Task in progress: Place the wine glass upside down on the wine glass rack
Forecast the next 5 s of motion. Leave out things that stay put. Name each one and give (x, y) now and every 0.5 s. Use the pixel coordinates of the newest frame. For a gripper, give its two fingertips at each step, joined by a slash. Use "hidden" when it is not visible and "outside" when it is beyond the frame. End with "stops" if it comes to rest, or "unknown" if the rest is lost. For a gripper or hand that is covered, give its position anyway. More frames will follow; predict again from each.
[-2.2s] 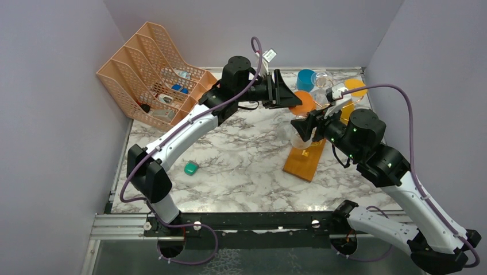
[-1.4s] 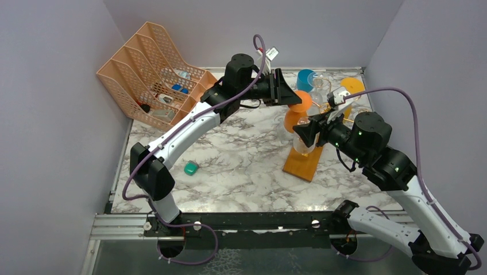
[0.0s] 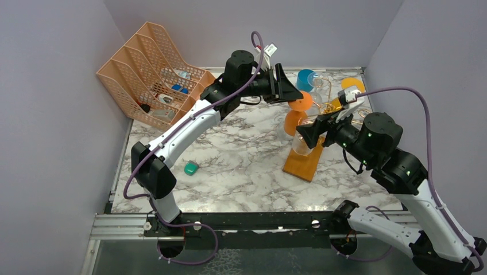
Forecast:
clear wine glass: (284, 127) (284, 127) (284, 127) (284, 127) (284, 127) (284, 127) (280, 126) (269, 124) (251, 124) (244, 120) (237, 118)
robot's left gripper: (297, 98)/(303, 96) (296, 90)/(304, 87) (276, 83)/(285, 80) (265, 101)/(272, 100) (265, 116)/(270, 118) (275, 113)/(279, 116) (278, 117)/(278, 117) (260, 115)/(260, 115) (238, 118)/(238, 118) (229, 113)/(229, 113) (225, 110)/(225, 110)
robot's right gripper: (298, 125)/(317, 115) (303, 106)/(326, 97) (309, 84)/(336, 84) (297, 85)/(324, 85) (318, 76)/(346, 77) (318, 70)/(346, 70) (315, 68)/(342, 69) (299, 88)/(319, 88) (281, 98)/(293, 94) (254, 103)/(271, 86) (242, 128)/(256, 111)

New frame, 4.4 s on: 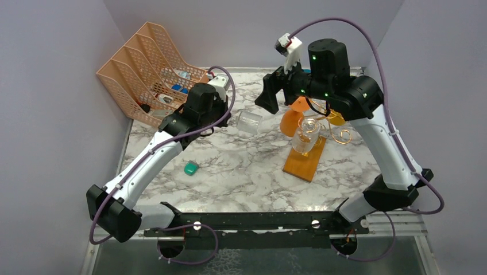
clear wine glass: (246, 121) (239, 118) (234, 116) (234, 116) (241, 115) (248, 105) (254, 96) (259, 91) (260, 92) (259, 91) (255, 86)
robot's left gripper: (231, 114)/(231, 114) (226, 109)/(226, 109) (226, 109)/(226, 109) (227, 108)/(227, 108) (223, 98)/(232, 99) (223, 90)/(234, 83) (238, 88)/(236, 75) (244, 82)/(240, 74) (247, 85)/(247, 85) stops
robot's right gripper: (255, 101)/(274, 85) (243, 126)/(257, 109) (240, 129)/(255, 111) (241, 126)/(252, 112) (243, 126)/(252, 113) (249, 115)/(261, 102) (254, 103)/(267, 89) (253, 105)/(266, 89) (255, 108)/(267, 92) (256, 109)/(271, 89) (258, 95)/(268, 88)

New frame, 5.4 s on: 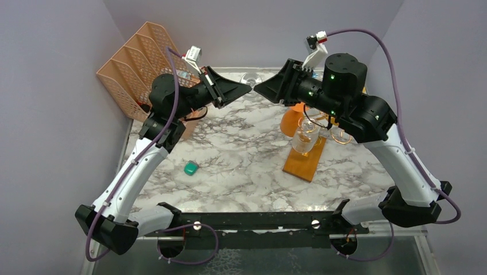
clear wine glass: (252, 81) (252, 87) (253, 93) (254, 96) (255, 97) (255, 99) (254, 100) (252, 94) (285, 56) (325, 41) (353, 49)
robot's left gripper: (250, 86)/(250, 86) (251, 98)/(251, 98) (251, 101)/(251, 101) (252, 101)/(252, 101) (253, 103)/(253, 103) (253, 103)/(253, 103) (253, 103)/(253, 103) (248, 103)/(253, 99) (239, 103)/(248, 98) (239, 106)/(252, 101) (241, 105)/(254, 100)
robot's right gripper: (255, 87)/(263, 88) (251, 100)/(261, 100) (259, 92)/(269, 93) (257, 95)/(257, 95) (256, 97)/(258, 98) (257, 95)/(260, 96) (260, 95)/(260, 95) (247, 85)/(247, 85) (279, 43)/(279, 43) (325, 29)/(325, 29) (354, 48)/(354, 48)

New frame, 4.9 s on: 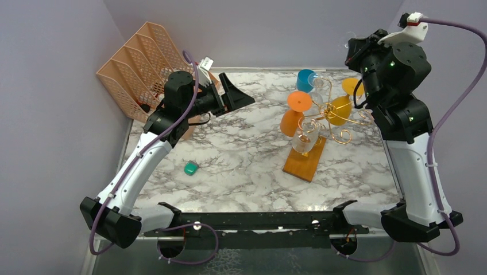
clear wine glass: (352, 44) (357, 63) (362, 82) (364, 99) (360, 106) (355, 111) (352, 116) (348, 118) stops
yellow wine glass: (345, 101) (345, 101) (344, 102) (345, 102) (351, 105) (352, 107) (353, 112) stops
clear wine glass: (319, 90) (319, 90) (319, 90) (319, 90) (322, 90) (323, 91) (326, 94) stops
robot's left gripper: (241, 105)/(254, 100) (241, 106)/(254, 100) (242, 106)/(255, 100) (243, 107)/(255, 101) (244, 107)/(256, 100) (244, 107)/(256, 101) (246, 107)/(255, 102) (266, 90)/(275, 94) (258, 126)/(266, 135) (275, 155)/(282, 163) (297, 158)/(306, 168)
robot's right gripper: (354, 39)/(354, 39) (367, 66)/(367, 66) (372, 79)/(372, 79) (367, 90)/(367, 90) (365, 96)/(365, 96) (362, 102)/(362, 102) (359, 108)/(359, 108) (352, 111)/(352, 111) stops

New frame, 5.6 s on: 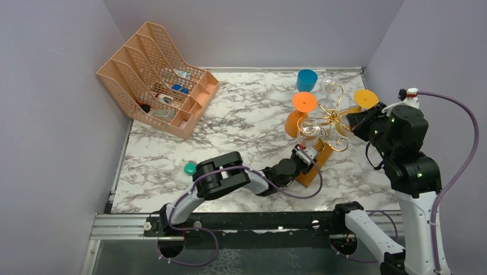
clear wine glass: (345, 122) (344, 126) (344, 126) (339, 118) (334, 113) (338, 114) (342, 115) (345, 115) (345, 115) (347, 114) (347, 111)
gold wire rack with wooden base: (322, 138) (323, 139) (323, 139) (318, 134) (314, 131) (314, 131) (314, 130) (314, 130) stops
orange wine glass: (299, 115) (300, 115) (300, 115) (293, 115) (281, 115) (281, 115) (282, 114) (282, 114) (279, 112) stops
yellow wine glass: (355, 112) (355, 114) (355, 114) (348, 106) (333, 97) (331, 96) (330, 96) (329, 96) (328, 95) stops
clear wine glass: (307, 134) (306, 135) (305, 135) (303, 135) (293, 138) (294, 137) (295, 136) (295, 134) stops
clear wine glass: (329, 96) (330, 96) (330, 96) (319, 92) (304, 91) (304, 91) (303, 90) (302, 90) (300, 88) stops
robot's left gripper: (309, 148)/(316, 155) (313, 151)/(317, 155) (314, 150)/(315, 151) (308, 144)/(309, 145) (300, 139)/(302, 140) stops
robot's right gripper: (350, 115)/(350, 115) (350, 118)/(350, 118) (349, 117)/(349, 117) (343, 111)/(343, 111) (338, 108)/(338, 108) (341, 108)/(341, 108) (347, 112)/(347, 112) (352, 110)/(352, 110) (353, 108)/(353, 108) (355, 105)/(355, 105) (358, 106)/(358, 106)

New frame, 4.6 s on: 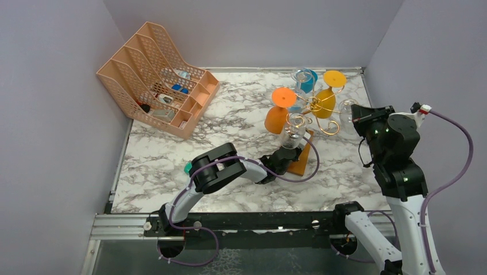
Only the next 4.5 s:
clear wine glass: (347, 114) (348, 110) (348, 108) (348, 105) stops
yellow wine glass: (327, 95) (325, 93) (323, 92) (322, 90) (319, 90) stops
robot's right gripper: (356, 105)/(356, 105) (358, 105)/(358, 105) (358, 101)/(358, 101) (360, 97)/(360, 97) (361, 97)/(361, 97) (363, 97)/(363, 97) (364, 96)/(364, 96) (363, 94)/(363, 94) (361, 93)/(361, 93) (356, 93)/(356, 94)

